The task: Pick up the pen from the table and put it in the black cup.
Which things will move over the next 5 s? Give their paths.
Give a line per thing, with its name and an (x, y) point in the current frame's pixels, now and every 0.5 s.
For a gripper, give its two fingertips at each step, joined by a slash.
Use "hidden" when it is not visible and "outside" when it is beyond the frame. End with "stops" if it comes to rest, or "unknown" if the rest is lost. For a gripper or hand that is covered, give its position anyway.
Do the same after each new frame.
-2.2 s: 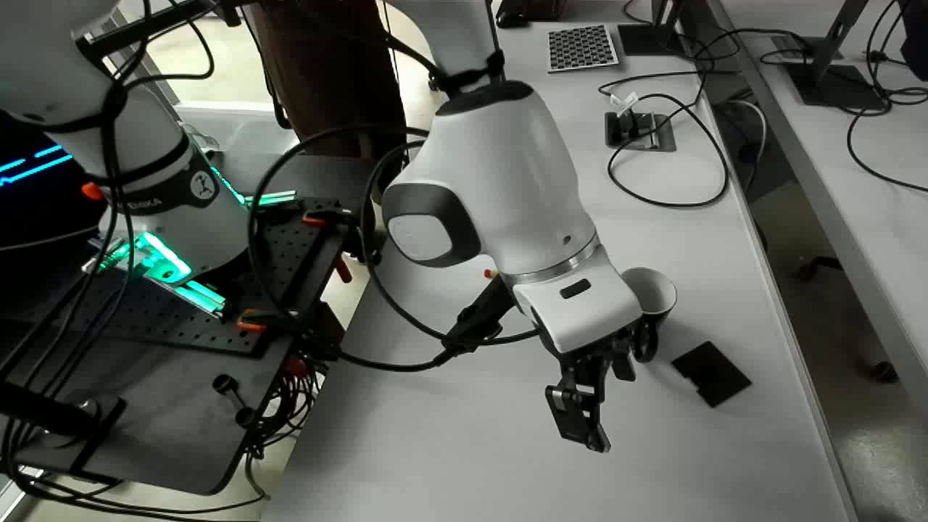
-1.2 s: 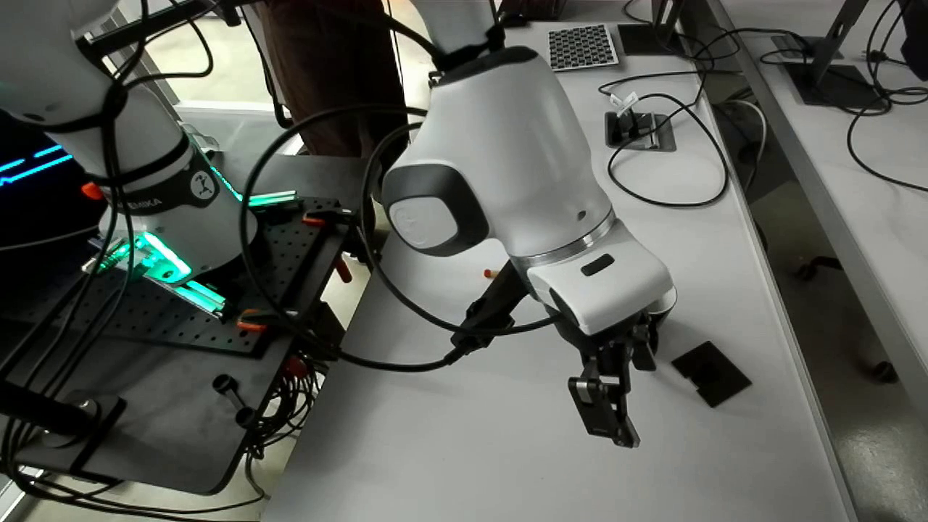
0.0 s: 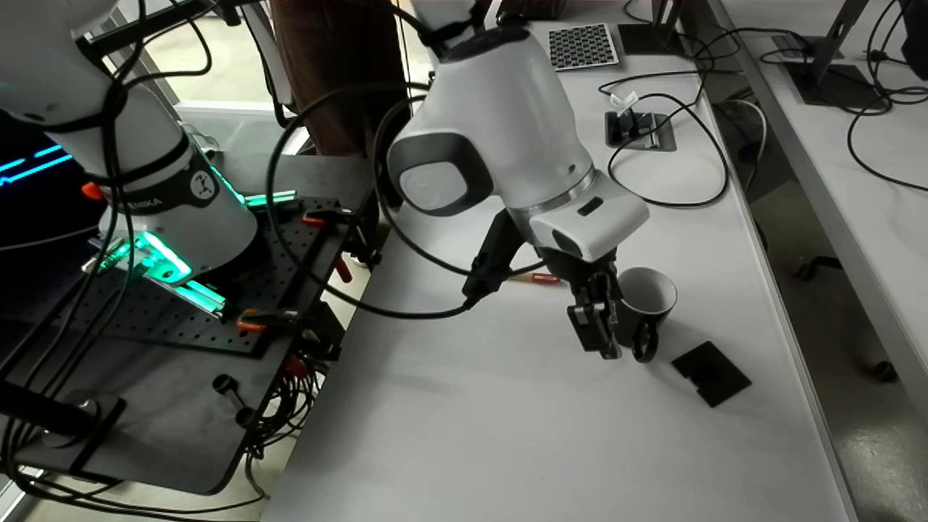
gripper: (612, 358)/(615, 303) (611, 293)/(607, 247) (569, 286)/(569, 243) (542, 294)/(544, 251) (537, 292)/(539, 250) (528, 268)/(528, 229) (519, 262)/(522, 224) (512, 277)/(517, 239) (512, 282)/(517, 244) (512, 301)/(520, 262) (519, 294)/(525, 255)

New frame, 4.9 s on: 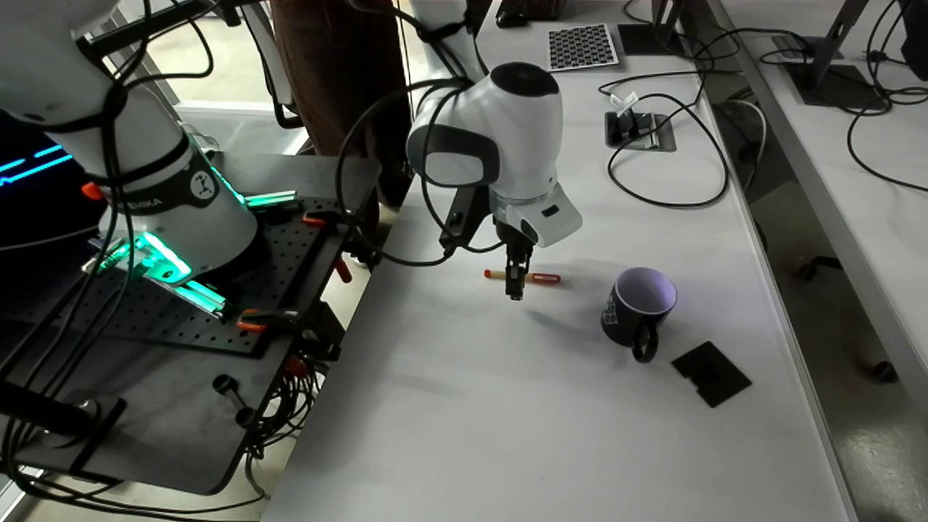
gripper: (517, 297)/(523, 259) (522, 286)/(526, 249) (522, 284)/(526, 246) (524, 280)/(527, 243) (525, 281)/(528, 244) (525, 281)/(528, 244) (524, 284)/(527, 247) (517, 292)/(522, 255) (519, 291)/(522, 266) (521, 284)/(523, 275) (521, 283)/(523, 275)

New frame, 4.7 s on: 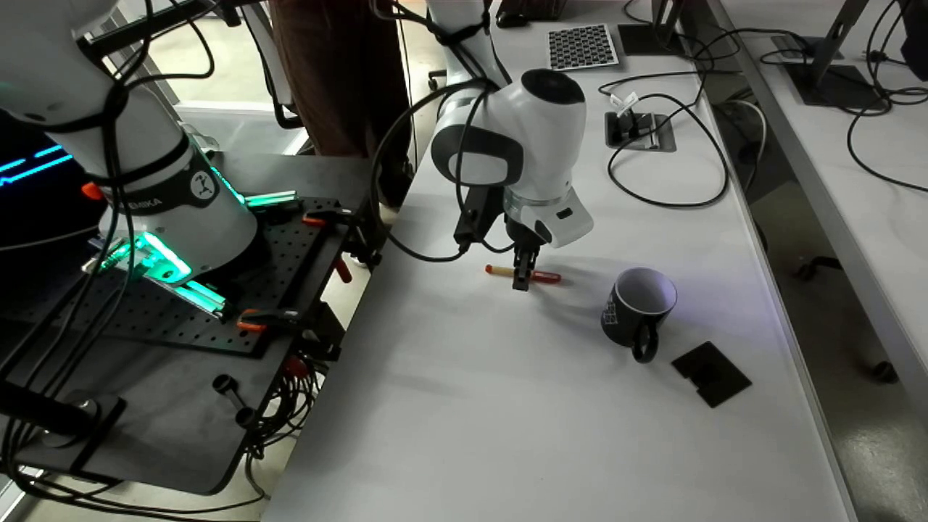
tan pen with red cap: (523, 274) (525, 273) (530, 270) (536, 277) (542, 286) (549, 282) (553, 277) (556, 270) (564, 319) stops
gripper: (521, 284)/(523, 275) (523, 283)/(524, 274) (529, 279)/(531, 271) (526, 295)/(528, 287) (540, 298)/(542, 289) (547, 293)/(549, 285) (552, 289)/(554, 281) (555, 279)/(557, 271) (551, 268)/(556, 253) (516, 277)/(523, 245) (519, 283)/(526, 247)

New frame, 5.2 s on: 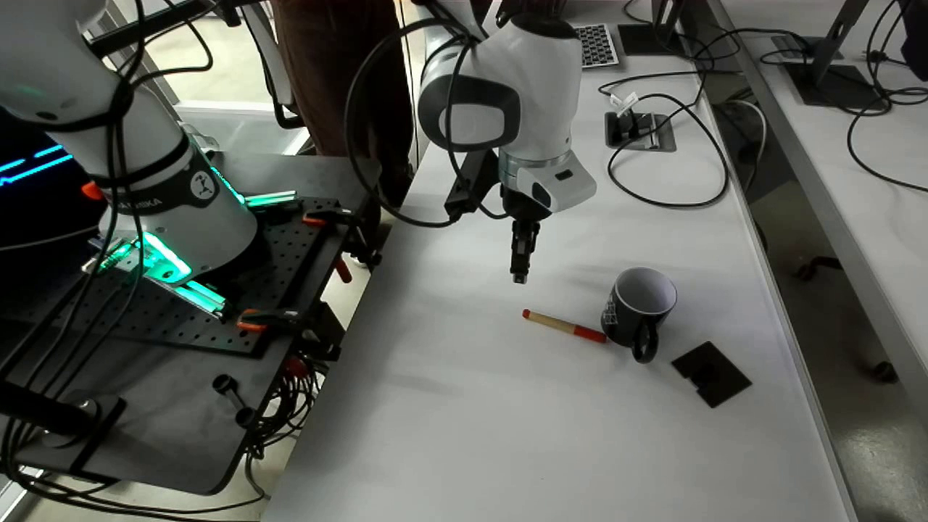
gripper: (520, 282)/(527, 245) (521, 281)/(527, 244) (522, 278)/(529, 242) (523, 278)/(533, 242) (523, 283)/(535, 247) (519, 282)/(535, 248) (521, 285)/(537, 251) (510, 335)/(522, 296) (516, 338)/(524, 299) (521, 323)/(527, 285) (521, 318)/(525, 280)

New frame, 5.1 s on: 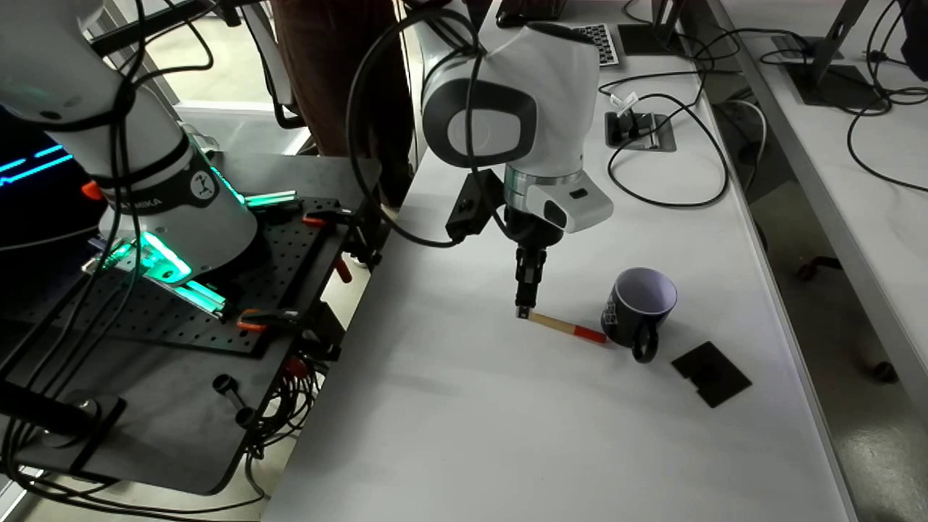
gripper: (523, 317)/(527, 279) (552, 306)/(554, 266) (563, 309)/(571, 268) (559, 320)/(569, 278) (556, 323)/(566, 281) (554, 325)/(564, 283) (555, 324)/(565, 281) (554, 324)/(565, 282) (554, 333)/(566, 290) (556, 334)/(567, 291) (557, 330)/(566, 299)

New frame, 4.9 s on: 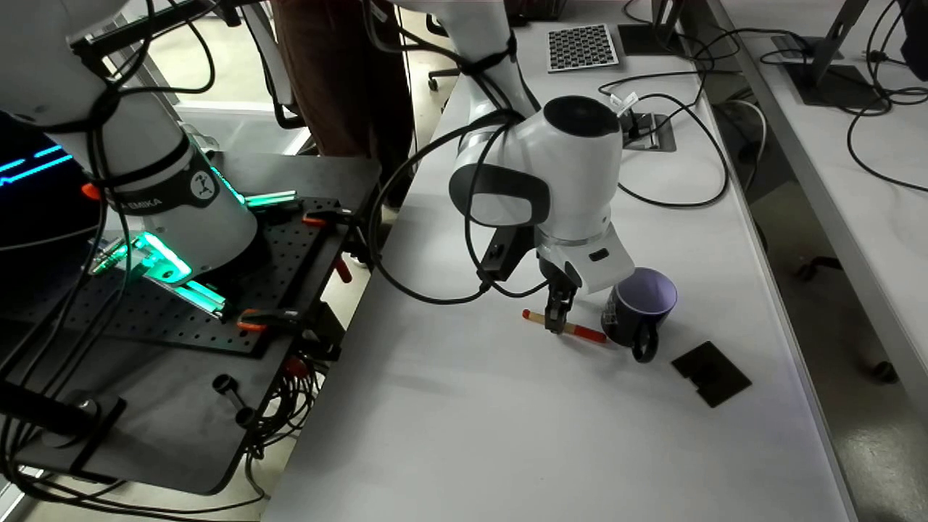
tan pen with red cap: (566, 326) (570, 317) (575, 321) (577, 324) (577, 324) (566, 324) (546, 325) (538, 329) stops
gripper: (556, 331)/(566, 297) (560, 321)/(563, 311) (564, 320)/(566, 313) (570, 329)/(572, 322) (570, 328)/(572, 321) (561, 328)/(563, 321) (540, 329)/(541, 322) (516, 335)/(521, 308) (513, 338)/(518, 296) (519, 339)/(523, 297) (520, 337)/(522, 307)

